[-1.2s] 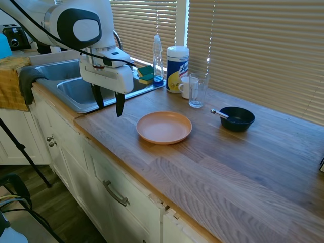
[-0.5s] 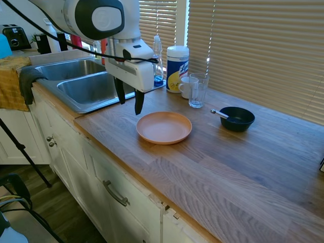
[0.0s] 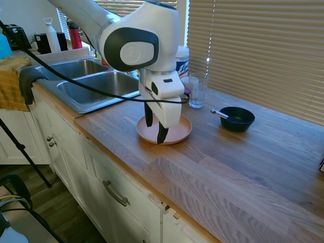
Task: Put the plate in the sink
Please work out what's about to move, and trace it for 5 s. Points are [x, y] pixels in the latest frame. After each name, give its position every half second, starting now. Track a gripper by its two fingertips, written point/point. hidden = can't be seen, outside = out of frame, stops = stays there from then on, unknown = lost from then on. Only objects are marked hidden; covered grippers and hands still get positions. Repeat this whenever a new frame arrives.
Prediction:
orange plate: [164, 128] [164, 128] [164, 125] [163, 123] [161, 121] [145, 101] [129, 80] [113, 70] [100, 83] [107, 99] hidden
robot gripper: [149, 127]/[159, 144] [159, 128]/[167, 147] [163, 131]/[168, 145] [165, 134]/[167, 141] [167, 132]/[169, 138] [153, 106]/[155, 111] [138, 80]/[140, 84] [123, 67]/[125, 69] [109, 77]/[111, 79] [115, 95]/[117, 96] [116, 91]/[120, 92]

